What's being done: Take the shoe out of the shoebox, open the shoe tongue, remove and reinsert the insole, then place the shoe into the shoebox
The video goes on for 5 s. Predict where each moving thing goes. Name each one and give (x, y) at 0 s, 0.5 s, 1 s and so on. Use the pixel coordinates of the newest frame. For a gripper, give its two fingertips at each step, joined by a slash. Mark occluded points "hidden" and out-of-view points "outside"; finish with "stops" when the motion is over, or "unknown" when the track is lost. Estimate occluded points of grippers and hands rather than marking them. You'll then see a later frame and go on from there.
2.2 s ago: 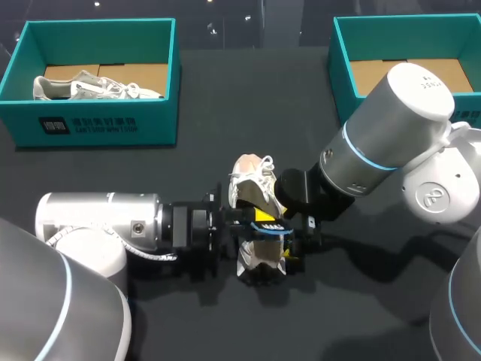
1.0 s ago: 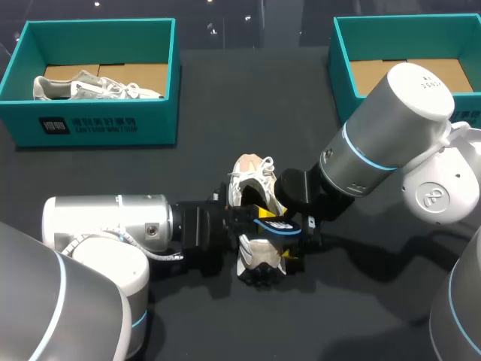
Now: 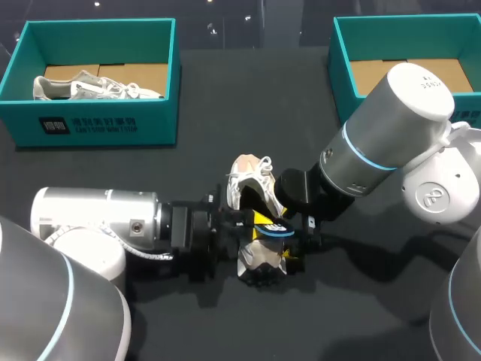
black insole with blue edge: (262, 211) (260, 208) (259, 206) (257, 205) stops
robot's left gripper: (271, 224)/(271, 229) (269, 222)/(269, 225) (268, 220)/(268, 222) (275, 217)/(274, 229) (270, 227)/(270, 229) (269, 220)/(268, 223) (271, 211)/(271, 227) (270, 229)/(269, 231) (269, 223)/(268, 226) (272, 218)/(271, 227) (271, 216)/(269, 232)

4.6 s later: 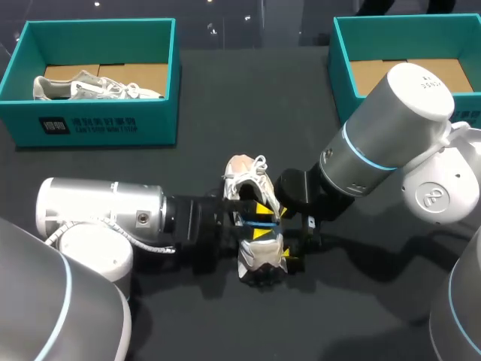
robot's left gripper: (272, 216)/(271, 229) (270, 216)/(268, 231) (261, 219)/(257, 236) (243, 216)/(237, 230) (221, 206)/(215, 216) (202, 200)/(201, 200) (205, 202)/(205, 202) (229, 194)/(229, 194) (237, 208)/(237, 208) (254, 228)/(253, 228) (259, 240)/(259, 240)
robot's right gripper: (286, 258)/(285, 223) (286, 258)/(285, 223) (286, 258)/(285, 223) (291, 259)/(290, 224) (326, 260)/(322, 224) (333, 259)/(328, 223) (353, 253)/(349, 218) (370, 256)/(366, 219) stops

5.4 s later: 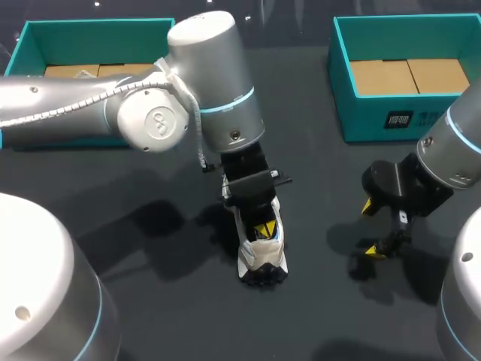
robot's left gripper: (267, 235)/(267, 235) (265, 248)/(265, 248) (274, 233)/(274, 233) (275, 242)/(275, 242) (277, 236)/(277, 236) (273, 239)/(273, 239) (267, 244)/(267, 244) (271, 249)/(271, 249) (270, 250)/(269, 250) (269, 234)/(269, 234) (266, 221)/(266, 221)

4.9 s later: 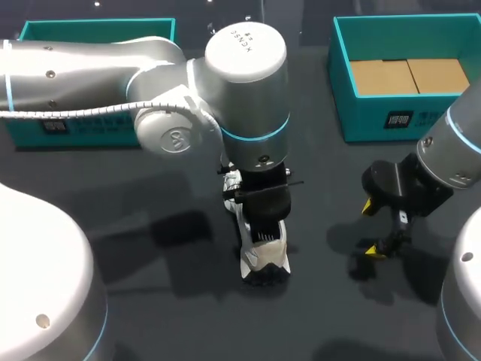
robot's left gripper: (267, 219)/(266, 219) (268, 225)/(259, 228) (273, 220)/(248, 226) (283, 209)/(243, 219) (279, 201)/(241, 211) (265, 185)/(242, 192) (263, 172)/(244, 178) (265, 198)/(251, 202) (270, 209)/(257, 213) (274, 198)/(248, 213) (272, 197)/(237, 227)

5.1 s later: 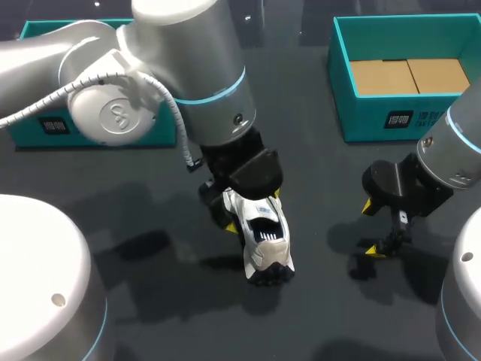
white and beige sneaker: (259, 220) (259, 220) (259, 220) (259, 220) (259, 220) (259, 220) (260, 217) (262, 213) (253, 181) (237, 128) (203, 73)
robot's left gripper: (270, 198)/(235, 229) (263, 214)/(245, 255) (263, 225)/(260, 269) (268, 233)/(273, 276) (270, 242)/(279, 283) (268, 248)/(277, 287) (269, 258)/(273, 278) (271, 266)/(273, 273) (272, 247)/(272, 254) (245, 196)/(244, 203) (200, 130)/(199, 136)

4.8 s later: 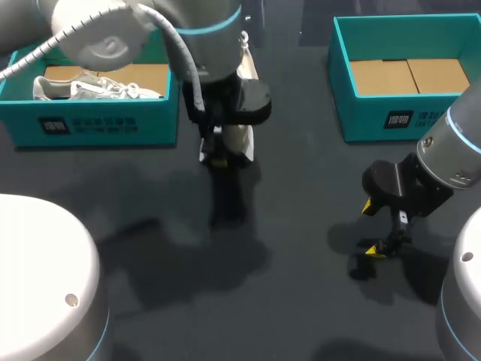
white and beige sneaker: (228, 96) (167, 39) (107, 11) (85, 9) (62, 6) (39, 4) (47, 5) (54, 5) (62, 8) (69, 20) (77, 31)
robot's left gripper: (222, 158)/(221, 165) (157, 85)/(155, 91) (96, 42)/(94, 47) (87, 20)/(84, 24) (80, 18)/(78, 22) (24, 4)/(21, 7) outside/(6, 2) (7, 2)/outside (8, 6)/(1, 7) (5, 20)/outside (14, 29)/(7, 28)

